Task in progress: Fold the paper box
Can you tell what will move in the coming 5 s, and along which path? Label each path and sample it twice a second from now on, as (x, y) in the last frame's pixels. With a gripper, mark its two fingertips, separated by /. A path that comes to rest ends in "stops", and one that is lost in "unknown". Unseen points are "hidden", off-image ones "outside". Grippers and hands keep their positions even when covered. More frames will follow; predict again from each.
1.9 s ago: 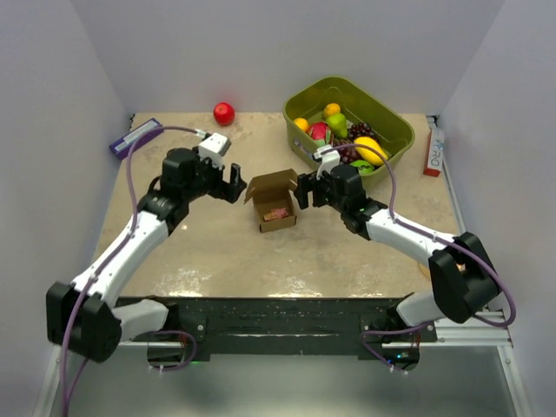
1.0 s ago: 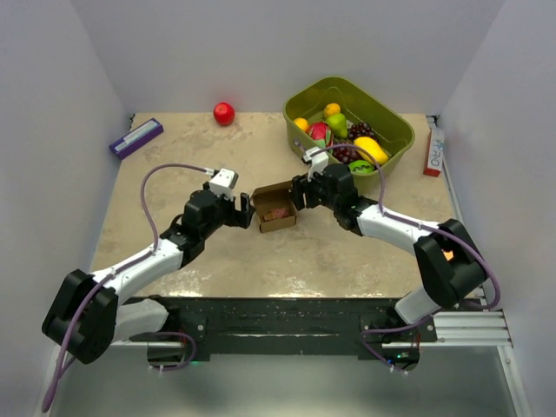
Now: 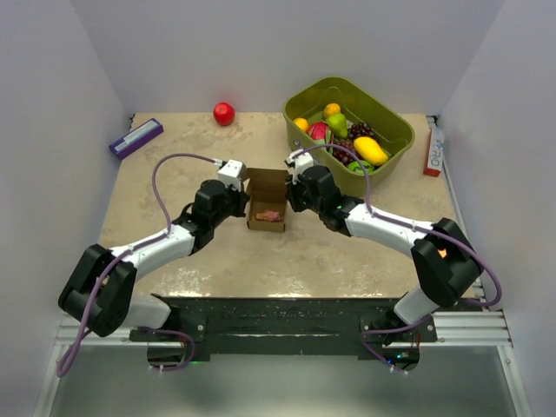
brown cardboard box: (268, 202) (268, 202) (269, 200) (268, 201) (264, 205) (263, 206) (262, 205) (262, 205) (261, 213) stops
robot's left gripper: (249, 196)/(249, 196) (252, 195)/(252, 195) (253, 197)/(253, 197) (253, 198)/(253, 198) (249, 203)/(249, 203) (246, 206)/(246, 206) (246, 207)/(246, 207) (245, 208)/(245, 208) (241, 212)/(247, 214) (230, 214)/(248, 220) (223, 211)/(240, 216)
robot's right gripper: (286, 196)/(288, 195) (289, 195)/(290, 195) (286, 194)/(288, 194) (284, 197)/(286, 197) (278, 207)/(283, 206) (281, 208)/(282, 207) (278, 205)/(279, 205) (277, 205)/(279, 205) (279, 211)/(304, 210) (276, 197)/(303, 194) (256, 187)/(274, 184)

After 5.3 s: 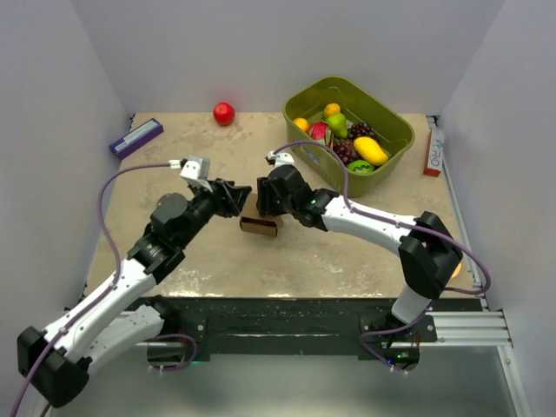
brown cardboard box: (261, 215) (262, 223) (265, 222) (266, 222) (270, 221) (274, 220) (279, 218) (284, 216) (288, 216) stops
robot's left gripper: (234, 183)/(250, 187) (245, 229)/(256, 230) (228, 198)/(247, 199) (227, 203)/(249, 203) (232, 205)/(252, 206) (246, 213)/(263, 212) (261, 215)/(276, 212) (267, 212)/(282, 209) (270, 211)/(285, 208) (266, 208)/(284, 206) (268, 205)/(288, 205)
robot's right gripper: (258, 205)/(272, 202) (260, 217)/(274, 214) (274, 204)/(296, 203) (285, 218)/(294, 219) (294, 218)/(294, 218) (294, 218)/(295, 218) (297, 219)/(298, 219) (302, 219)/(303, 219) (304, 219)/(305, 219) (304, 220)/(304, 220) (304, 223)/(304, 223)

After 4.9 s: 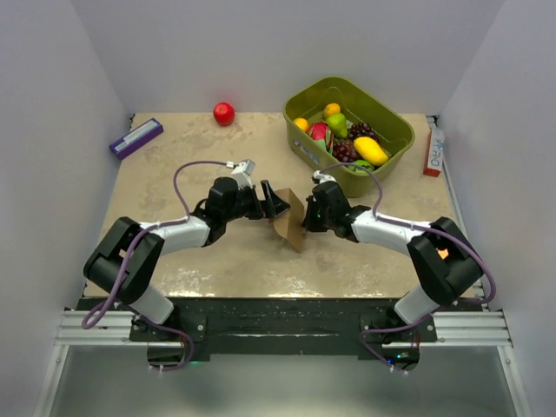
brown cardboard box: (289, 218) (285, 219) (275, 220) (271, 222) (272, 222) (273, 222) (273, 222) (273, 221) (273, 221) stops
robot's left gripper: (269, 206)/(288, 205) (265, 201)/(286, 202) (259, 203)/(281, 204) (243, 214)/(265, 212) (243, 211)/(264, 210) (246, 212)/(266, 210) (248, 212)/(266, 211) (253, 211)/(264, 211) (256, 210)/(263, 210) stops
robot's right gripper: (304, 224)/(304, 224) (305, 213)/(306, 213) (298, 216)/(310, 216) (285, 221)/(299, 223) (289, 221)/(304, 224) (292, 223)/(303, 225) (293, 226)/(302, 227) (294, 227)/(302, 228) (291, 223)/(298, 224) (290, 223)/(296, 224) (288, 219)/(294, 220)

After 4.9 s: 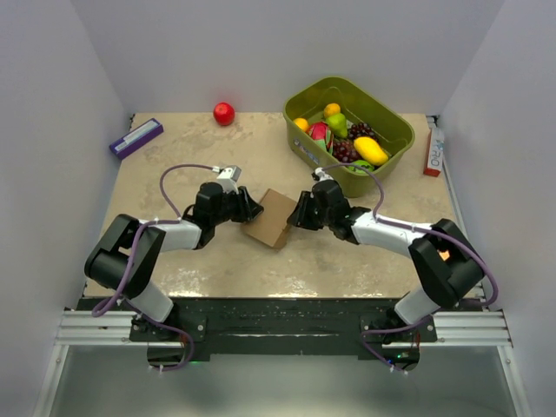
brown cardboard box: (270, 218) (268, 215) (274, 218) (276, 219) (278, 218) (282, 216) (283, 216) (284, 217) (279, 216) (270, 221) (271, 226)
robot's left gripper: (256, 207)/(263, 208) (256, 205)/(262, 206) (256, 205)/(263, 206) (255, 204)/(273, 207) (245, 201)/(266, 204) (248, 205)/(267, 207) (257, 212)/(273, 211) (270, 212)/(281, 210) (271, 215)/(280, 212) (261, 225)/(268, 217) (258, 233)/(262, 221)
robot's right gripper: (288, 221)/(294, 222) (289, 217)/(295, 217) (289, 217)/(299, 218) (287, 210)/(304, 214) (294, 218)/(298, 219) (301, 220)/(301, 220) (301, 220)/(301, 220) (302, 219)/(303, 219) (276, 220)/(299, 209) (261, 251)/(282, 227) (259, 255)/(279, 231)

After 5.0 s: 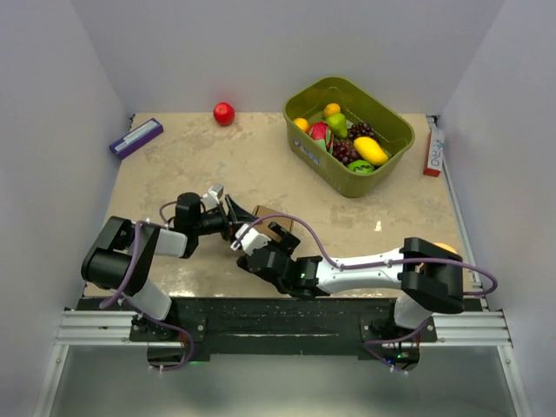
brown cardboard box: (271, 227) (267, 231) (269, 232) (274, 228) (272, 219) (271, 212) (269, 209) (269, 208) (271, 207) (274, 207) (277, 208)
robot's left gripper: (258, 232)/(262, 221) (254, 239)/(258, 227) (249, 239)/(254, 225) (229, 215)/(240, 209) (217, 207)/(234, 208) (226, 203)/(245, 208) (236, 180)/(256, 188) (245, 188)/(253, 192) (253, 191)/(253, 191) (256, 195)/(256, 195) (258, 199)/(258, 199)
robot's right gripper: (260, 253)/(280, 230) (268, 249)/(281, 233) (271, 251)/(282, 235) (278, 242)/(289, 226) (274, 232)/(290, 210) (274, 216)/(298, 196) (283, 217)/(309, 207) (288, 212)/(293, 210) (290, 214)/(293, 213) (293, 212)/(293, 211) (295, 208)/(295, 208)

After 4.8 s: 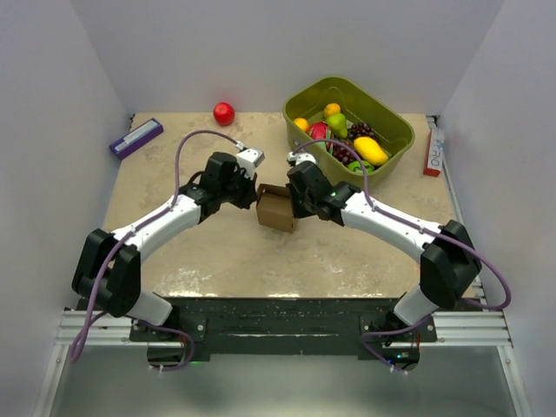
robot's left gripper: (257, 197)/(257, 197) (258, 201)/(258, 201) (258, 202)/(258, 202) (258, 202)/(258, 202) (258, 202)/(258, 202) (260, 203)/(260, 203) (260, 203)/(260, 203) (258, 202)/(262, 204) (253, 191)/(266, 198) (265, 182)/(278, 185) (262, 191)/(274, 194)
robot's right gripper: (296, 208)/(296, 208) (295, 209)/(295, 209) (291, 211)/(302, 209) (290, 204)/(303, 202) (293, 190)/(299, 189) (286, 194)/(291, 194) (283, 199)/(287, 198) (284, 199)/(287, 199) (285, 200)/(288, 200) (285, 203)/(288, 202) (282, 211)/(284, 210)

